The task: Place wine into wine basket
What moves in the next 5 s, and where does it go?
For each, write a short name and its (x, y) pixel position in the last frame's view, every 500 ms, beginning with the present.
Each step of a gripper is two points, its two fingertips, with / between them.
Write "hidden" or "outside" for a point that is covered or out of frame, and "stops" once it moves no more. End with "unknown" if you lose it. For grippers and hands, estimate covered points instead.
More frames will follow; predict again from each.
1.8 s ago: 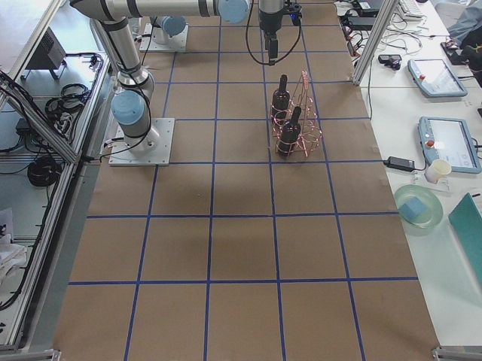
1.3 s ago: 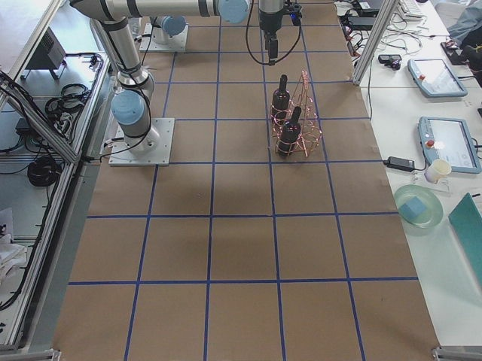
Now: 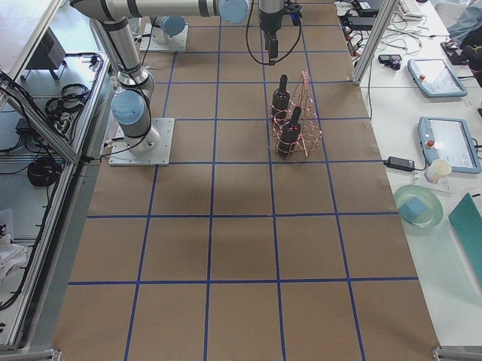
dark wine bottle: hidden hidden hidden hidden (252, 34) (250, 35) (248, 36) (246, 37) stops
robot's left gripper: outside outside outside (261, 7)/(262, 11) (251, 14)/(251, 17) (249, 17)/(250, 20) (249, 16)/(250, 19) (249, 17)/(249, 20) (248, 17)/(249, 21) (247, 8)/(248, 17) outside

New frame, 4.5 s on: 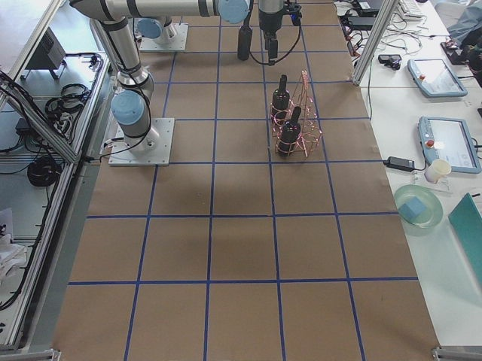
robot's left gripper: (246, 10)/(248, 18) outside outside outside outside stops
robot's right gripper: (268, 50)/(271, 65) (268, 51)/(271, 65) (264, 51)/(267, 66) (262, 51)/(264, 66) (268, 32)/(270, 46) (264, 7)/(262, 20) outside/(248, 11) (247, 4)/(244, 15) (244, 13)/(241, 23) (243, 16)/(240, 25) (242, 20)/(241, 23)

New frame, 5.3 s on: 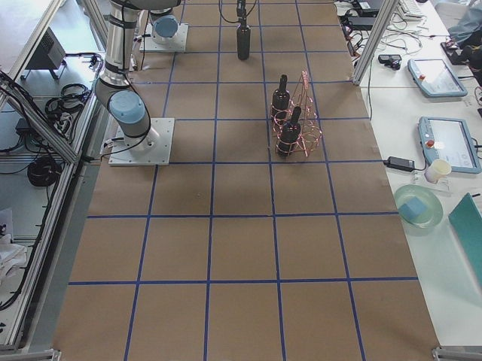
dark wine bottle: (243, 39) (242, 41) (244, 55) (247, 71) (250, 87) (261, 93) (274, 96) (287, 99) (287, 105) (288, 111) (287, 114)
robot's right gripper: (242, 19)/(241, 23) (240, 22)/(239, 25) (236, 39)/(235, 43) (239, 57)/(240, 62) (246, 67)/(247, 72) (271, 69)/(272, 75) (286, 72)/(287, 78) (288, 76)/(289, 82) (288, 80)/(289, 86) (288, 87)/(290, 93) (289, 90)/(290, 96)

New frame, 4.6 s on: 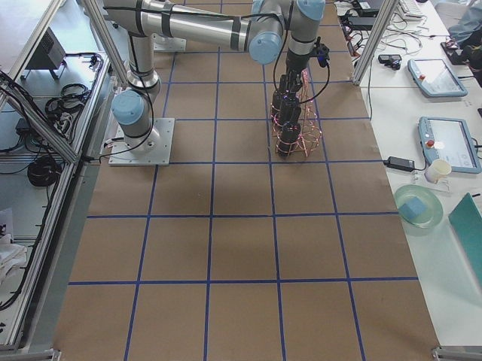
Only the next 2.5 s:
robot's right gripper: (288, 89)/(290, 95) (289, 90)/(290, 96) (290, 86)/(293, 97) (285, 63)/(290, 80) (269, 43)/(271, 59) (264, 38)/(265, 53)

